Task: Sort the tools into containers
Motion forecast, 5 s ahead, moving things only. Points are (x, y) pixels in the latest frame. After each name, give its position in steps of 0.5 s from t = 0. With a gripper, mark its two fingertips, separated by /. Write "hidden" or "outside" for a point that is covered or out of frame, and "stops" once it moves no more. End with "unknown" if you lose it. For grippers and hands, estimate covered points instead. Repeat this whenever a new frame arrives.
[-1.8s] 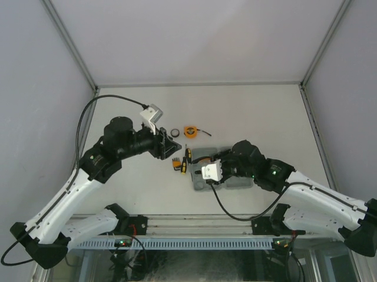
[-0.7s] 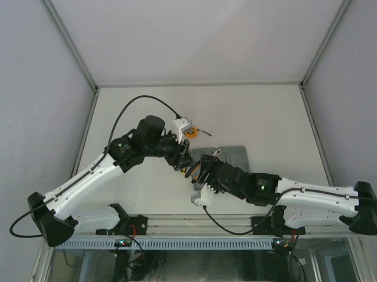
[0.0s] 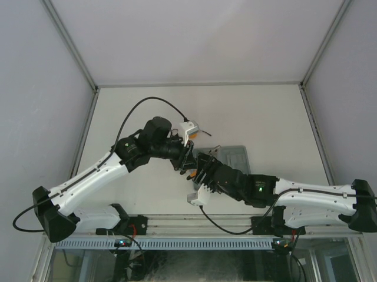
orange-handled pliers: (200, 164) (200, 164) (198, 162) (195, 160) (189, 155) (186, 149) (185, 146) (185, 146) (186, 145) (199, 146) (224, 152)
robot's left gripper: (197, 163)/(199, 166) (198, 164)/(200, 165) (196, 159)/(197, 161) (191, 156)/(193, 157) (184, 149)/(186, 151) (181, 142)/(183, 143) (181, 140)/(183, 141) (182, 141)/(184, 142) (182, 142)/(184, 143) (184, 143)/(191, 150) (178, 139)/(185, 145)
robot's right gripper: (203, 159)/(197, 154) (204, 159)/(198, 154) (209, 162)/(202, 152) (211, 164)/(214, 147) (220, 148)/(235, 140) (212, 136)/(221, 141) (192, 138)/(199, 147) (188, 138)/(192, 146) (187, 138)/(190, 144) (202, 138)/(207, 141) (227, 146)/(235, 147)

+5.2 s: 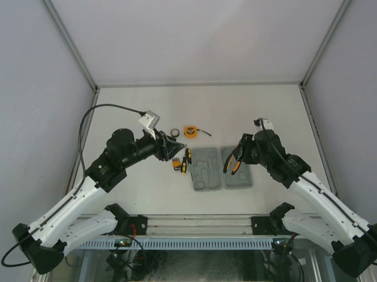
orange-handled pliers: (234, 158) (237, 163) (238, 164) (241, 170) (242, 170) (242, 170) (242, 170) (242, 170) (240, 170) (234, 169) (226, 168)
open grey tool case: (221, 168) (221, 168) (221, 168) (221, 168) (221, 168) (221, 168) (221, 168) (221, 168) (220, 168) (214, 168) (205, 167)
black and yellow screwdriver: (184, 160) (184, 160) (184, 160) (184, 160) (184, 160) (184, 160) (184, 160) (184, 160) (183, 160) (178, 160) (170, 160)
black and yellow screwdriver: (190, 163) (190, 163) (190, 163) (190, 163) (190, 163) (190, 163) (190, 163) (190, 163) (188, 163) (182, 163) (174, 163)
hex key set in orange holder: (177, 164) (177, 164) (177, 164) (177, 164) (177, 164) (177, 164) (177, 164) (177, 164) (176, 164) (172, 164) (164, 164)
robot's left gripper: (177, 140)/(184, 144) (177, 143)/(183, 147) (177, 143)/(184, 147) (177, 144)/(183, 148) (175, 144)/(182, 148) (172, 148)/(180, 150) (171, 152)/(178, 154) (174, 158)/(180, 158) (174, 159)/(181, 159) (172, 160)/(179, 160) (169, 162)/(175, 162)
robot's right gripper: (234, 152)/(242, 152) (235, 157)/(243, 156) (236, 158)/(245, 157) (238, 163)/(246, 161) (238, 164)/(246, 162) (238, 164)/(247, 161) (236, 158)/(246, 156) (244, 156)/(252, 157) (240, 159)/(250, 163) (225, 161)/(234, 163) (225, 154)/(233, 154)

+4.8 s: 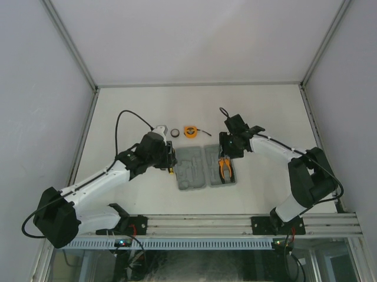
robot's left gripper: (169, 161)/(176, 161) (170, 164)/(175, 164) (171, 167)/(175, 167) (171, 167)/(176, 167) (173, 167)/(176, 167) (172, 167)/(176, 167) (159, 157)/(165, 157) (163, 163)/(169, 162) (166, 165)/(173, 165) (170, 166)/(174, 165) (167, 166)/(171, 165)
robot's right gripper: (220, 157)/(230, 157) (227, 163)/(232, 162) (229, 168)/(232, 168) (231, 170)/(234, 169) (232, 171)/(232, 171) (232, 171)/(233, 171) (236, 161)/(240, 161) (236, 163)/(242, 164) (230, 166)/(236, 166) stops

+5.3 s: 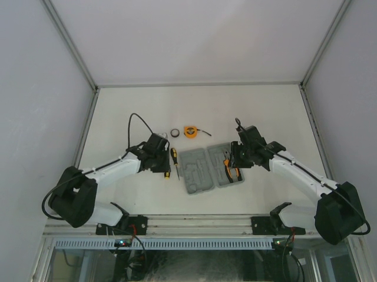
black and yellow screwdriver: (167, 165) (167, 168) (166, 165) (169, 153) (178, 152) (189, 157) (199, 165) (203, 171) (204, 176) (205, 180) (205, 180)
robot's left gripper: (166, 170)/(170, 170) (163, 174)/(170, 174) (163, 172)/(167, 172) (167, 159)/(171, 160) (174, 163)/(177, 164) (183, 166)/(186, 169) (192, 174)/(194, 177) (193, 179)/(195, 182) (193, 182)/(195, 185) (195, 186)/(196, 189) (194, 181)/(197, 186)
robot's right gripper: (229, 166)/(234, 166) (228, 166)/(233, 166) (229, 162)/(235, 162) (228, 147)/(237, 146) (215, 155)/(223, 147) (206, 173)/(208, 160) (209, 182)/(207, 171) (212, 186)/(208, 176) (209, 185)/(206, 176) (206, 181)/(204, 177) (207, 178)/(207, 177)

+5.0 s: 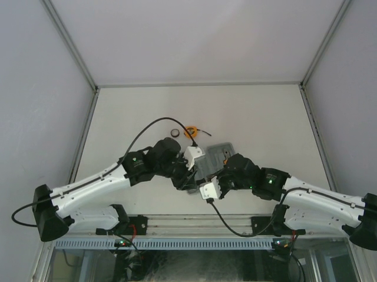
black and yellow screwdriver: (206, 180) (202, 175) (216, 156) (223, 159) (214, 160) (215, 160) (214, 161) stops
robot's left gripper: (195, 182)/(197, 186) (175, 149)/(181, 153) (167, 146)/(173, 148) (165, 147)/(172, 148) (164, 151)/(171, 152) (163, 153)/(170, 154) stops
robot's right gripper: (207, 178)/(207, 178) (209, 175)/(209, 175) (221, 163)/(221, 163) (222, 166)/(222, 166) (215, 167)/(215, 167) (214, 164)/(215, 164) (214, 165)/(217, 165) (217, 160)/(218, 160) (215, 160)/(216, 160) stops

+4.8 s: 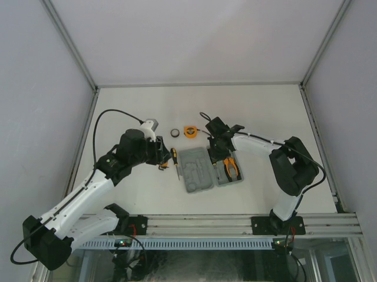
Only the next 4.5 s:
orange-handled pliers: (230, 166) (225, 165) (223, 165) (223, 165) (228, 170) (235, 176) stops
open grey tool case: (210, 167) (204, 167) (203, 167) (203, 167) (208, 167) (214, 172) stops
black and yellow screwdriver: (214, 162) (209, 162) (207, 162) (207, 162) (212, 163) (219, 169) stops
black and yellow screwdriver: (176, 162) (173, 163) (172, 163) (172, 163) (175, 163) (174, 163) (174, 163) (174, 161) (173, 155) (173, 149)
robot's left gripper: (164, 154)/(171, 155) (165, 154)/(172, 155) (164, 156)/(171, 156) (169, 164)/(175, 164) (167, 163)/(173, 162) (165, 148)/(172, 147) (165, 151)/(172, 150) (167, 154)/(175, 153) (171, 154)/(175, 153) (171, 139)/(175, 138)
robot's right gripper: (214, 161)/(215, 161) (210, 163)/(210, 163) (208, 164)/(208, 164) (208, 163)/(209, 163) (215, 163)/(216, 163) (221, 164)/(223, 164) (223, 163)/(226, 163) (224, 165)/(227, 165) (226, 161)/(229, 161) (223, 151)/(233, 151)

